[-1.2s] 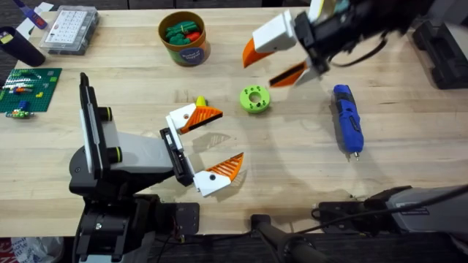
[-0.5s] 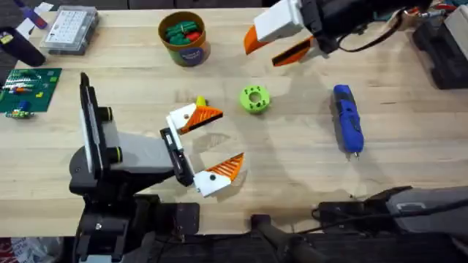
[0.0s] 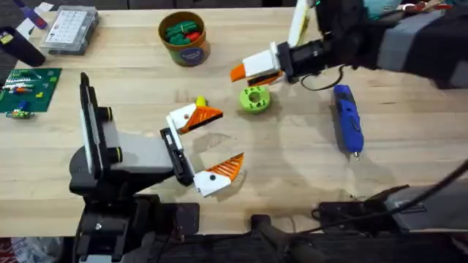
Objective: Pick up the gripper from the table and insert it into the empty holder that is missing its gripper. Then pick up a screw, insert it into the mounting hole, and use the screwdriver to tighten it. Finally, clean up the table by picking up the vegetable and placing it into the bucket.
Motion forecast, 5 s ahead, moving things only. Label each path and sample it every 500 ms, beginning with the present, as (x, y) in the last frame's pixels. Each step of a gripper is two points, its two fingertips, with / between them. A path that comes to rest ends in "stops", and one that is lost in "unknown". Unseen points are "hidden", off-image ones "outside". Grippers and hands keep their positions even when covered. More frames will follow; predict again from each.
robot's right gripper: (232, 78)/(247, 82) (201, 103)/(212, 105) (202, 109)/(207, 110) (206, 116)/(210, 117) (208, 118)/(208, 118) (206, 113)/(206, 113) (201, 111)/(201, 111) (197, 112)/(199, 113) (196, 111)/(201, 112) (209, 89)/(217, 96) (224, 72)/(231, 83)

